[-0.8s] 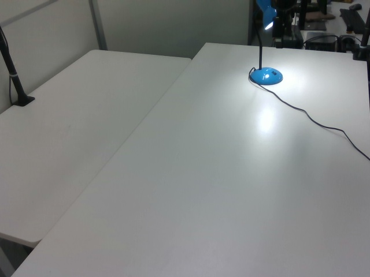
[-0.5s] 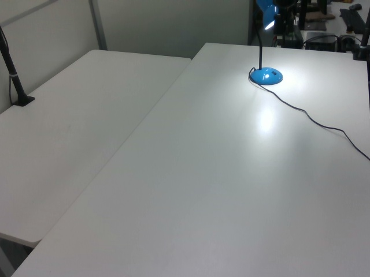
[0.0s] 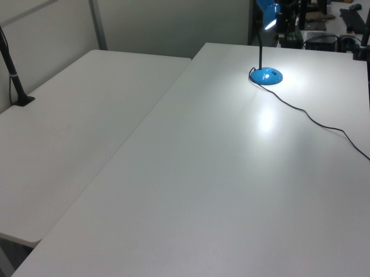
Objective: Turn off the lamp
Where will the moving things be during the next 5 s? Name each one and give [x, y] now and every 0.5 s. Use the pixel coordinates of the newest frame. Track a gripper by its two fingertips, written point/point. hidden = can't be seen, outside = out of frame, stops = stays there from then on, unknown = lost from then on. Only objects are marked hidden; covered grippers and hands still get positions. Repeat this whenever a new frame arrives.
gripper: [292, 32]/[283, 44] [290, 45]/[288, 47] [296, 55]/[296, 55] [288, 63]/[287, 63] [278, 69]/[277, 70] [278, 70]/[278, 71] [277, 74]/[277, 74] [274, 71]/[274, 71] [271, 73]/[271, 73] [274, 75]/[274, 75] [274, 73]/[274, 73]

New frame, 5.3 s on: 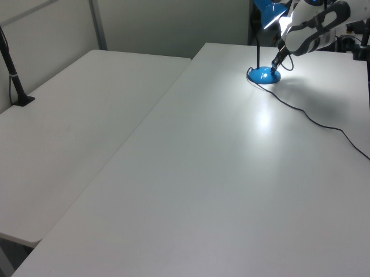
gripper: [274, 70]/[274, 70] [275, 72]/[275, 72] [277, 73]/[277, 74] [277, 74]/[277, 74] [276, 71]/[276, 71] [273, 70]/[273, 70] [274, 69]/[274, 69] [274, 72]/[274, 72] [274, 72]/[274, 72] [282, 69]/[281, 69] [277, 63]/[275, 64]

